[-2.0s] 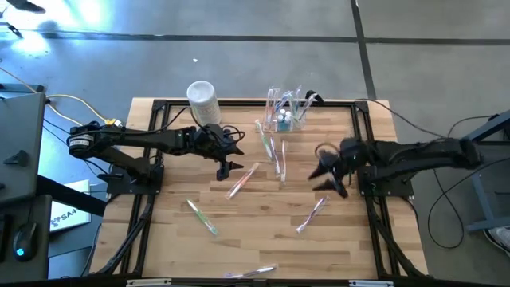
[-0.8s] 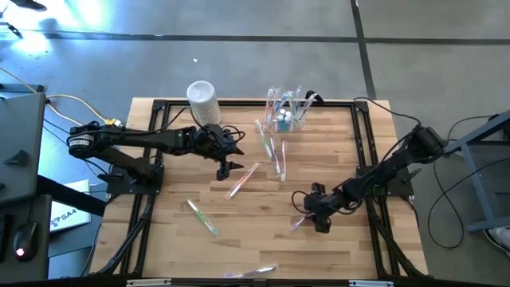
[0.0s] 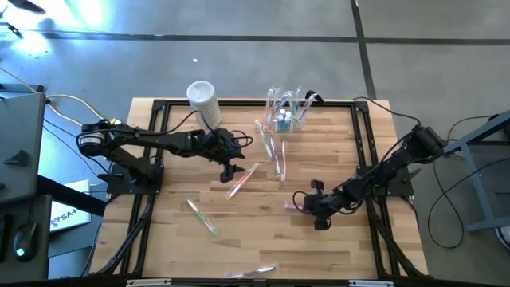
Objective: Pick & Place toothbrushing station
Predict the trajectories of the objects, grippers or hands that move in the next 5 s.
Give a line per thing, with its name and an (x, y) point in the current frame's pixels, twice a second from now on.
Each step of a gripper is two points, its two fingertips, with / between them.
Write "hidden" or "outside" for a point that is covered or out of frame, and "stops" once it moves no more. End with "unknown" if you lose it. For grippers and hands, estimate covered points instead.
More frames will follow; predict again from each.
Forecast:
wrapped purple toothbrush: (306, 210) (303, 194) (305, 164) (310, 144) (313, 125) (309, 108) (298, 101) (295, 105) (292, 108) (296, 111) (298, 111)
robot's left gripper: (245, 159)/(245, 170) (250, 161)/(248, 173) (251, 160)/(250, 172) (253, 163)/(251, 175) (253, 163)/(251, 175) (254, 165)/(252, 177) stops
robot's right gripper: (307, 205)/(307, 204) (303, 192)/(303, 192) (304, 165)/(304, 165) (309, 149)/(309, 149) (317, 125)/(317, 125) (304, 110)/(304, 110) (296, 101)/(296, 101) (291, 102)/(291, 102) (293, 109)/(293, 109) (301, 116)/(301, 116) (300, 114)/(301, 114)

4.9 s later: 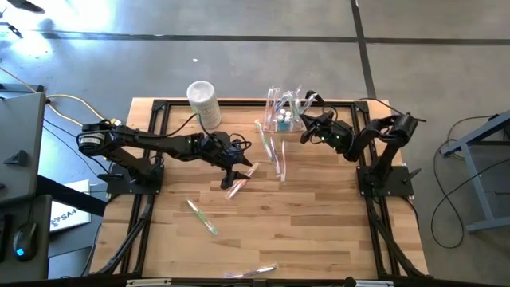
wrapped orange toothbrush: (243, 180) (243, 180) (243, 180) (243, 180) (244, 179) (242, 173) (246, 154) (258, 133) (268, 124) (277, 112) (280, 103)
robot's left gripper: (252, 167)/(250, 179) (251, 167)/(249, 179) (244, 168)/(245, 178) (243, 175)/(246, 184) (242, 171)/(246, 181) (241, 174)/(242, 175) (242, 154)/(242, 154) (259, 137)/(259, 137) (269, 124)/(269, 124) (278, 111)/(278, 111) (280, 102)/(281, 102)
robot's right gripper: (300, 116)/(300, 116) (298, 117)/(303, 112) (292, 141)/(296, 129) (291, 151)/(293, 138) (291, 162)/(292, 147) (292, 169)/(292, 154) (294, 182)/(293, 167) (299, 197)/(296, 182) (303, 206)/(298, 190) (307, 221)/(301, 207) (306, 228)/(299, 214)

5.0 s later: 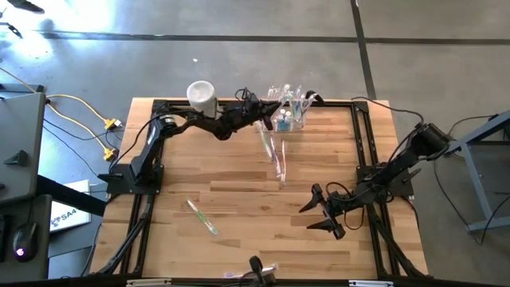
robot's left gripper: (280, 102)/(281, 102) (279, 99)/(279, 100) (280, 106)/(280, 106) (281, 108)/(282, 109) (281, 108)/(285, 113) (282, 105)/(287, 111) (289, 114)/(291, 123) (263, 165)/(259, 176) (213, 206)/(208, 217) (204, 216)/(201, 227) (200, 208)/(196, 218)
robot's right gripper: (306, 228)/(299, 214) (307, 228)/(299, 213) (306, 227)/(299, 213) (305, 225)/(298, 210) (305, 225)/(298, 210) (305, 226)/(298, 211) (306, 228)/(299, 213) (303, 221)/(298, 206) (298, 212)/(295, 196) (293, 202)/(291, 187) (291, 197)/(288, 182)

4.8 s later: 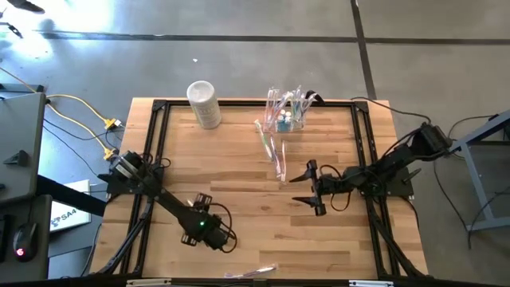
wrapped green toothbrush: (202, 217) (201, 210) (200, 203) (231, 201) (263, 200) (282, 198) (283, 196) (287, 184) (295, 166) (297, 143) (299, 120)
robot's left gripper: (199, 210)/(195, 220) (200, 211)/(198, 215) (197, 199)/(197, 200) (238, 197)/(238, 197) (273, 199)/(273, 200) (285, 203)/(285, 203) (285, 201)/(285, 201) (287, 192)/(284, 204) (286, 178)/(287, 192) (281, 181)/(282, 194) (280, 181)/(282, 194)
robot's right gripper: (292, 199)/(289, 184) (291, 197)/(288, 182) (291, 197)/(288, 182) (294, 205)/(289, 190) (290, 204)/(288, 188) (282, 201)/(281, 186) (281, 197)/(281, 196) (282, 186)/(282, 185) (295, 166)/(295, 166) (303, 127)/(303, 126) (303, 105)/(303, 105)

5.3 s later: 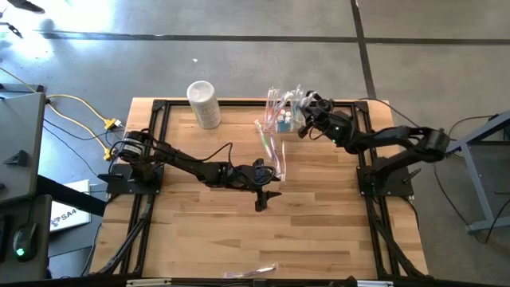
robot's left gripper: (280, 181)/(282, 194) (281, 181)/(282, 194) (281, 181)/(282, 194) (257, 163)/(260, 176) (244, 162)/(247, 174) (244, 162)/(247, 174) (248, 164)/(251, 176) (248, 169)/(251, 182) (248, 169)/(251, 182) (258, 165)/(260, 178) (269, 174)/(267, 186)
robot's right gripper: (299, 107)/(300, 106) (298, 113)/(299, 112) (297, 117)/(304, 112) (304, 124)/(313, 119) (295, 149)/(302, 145) (284, 158)/(291, 154) (279, 163)/(286, 158) (289, 160)/(293, 158) (291, 164)/(292, 163) (286, 175)/(286, 173) (286, 176)/(286, 176)

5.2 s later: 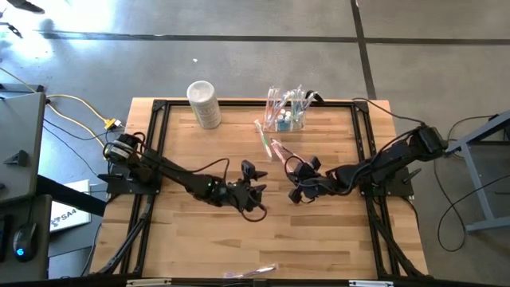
wrapped pink toothbrush: (291, 154) (285, 159) (285, 159) (284, 159) (283, 159) (284, 159) (284, 159) (285, 160) (285, 160) stops
robot's left gripper: (268, 174)/(267, 185) (266, 174)/(266, 186) (266, 174)/(266, 186) (265, 174)/(264, 186) (263, 176)/(262, 188) (263, 173)/(262, 185) (263, 174)/(262, 186) (263, 174)/(262, 186) (263, 173)/(261, 185) (267, 166)/(266, 177) (270, 165)/(268, 175)
robot's right gripper: (288, 174)/(288, 174) (294, 159)/(297, 156) (293, 158)/(299, 152) (289, 161)/(294, 156) (291, 160)/(291, 160) (292, 163)/(293, 163) (295, 164)/(295, 164) (295, 164)/(295, 164) (293, 167)/(293, 167) (280, 175)/(280, 174) (275, 179)/(275, 179)

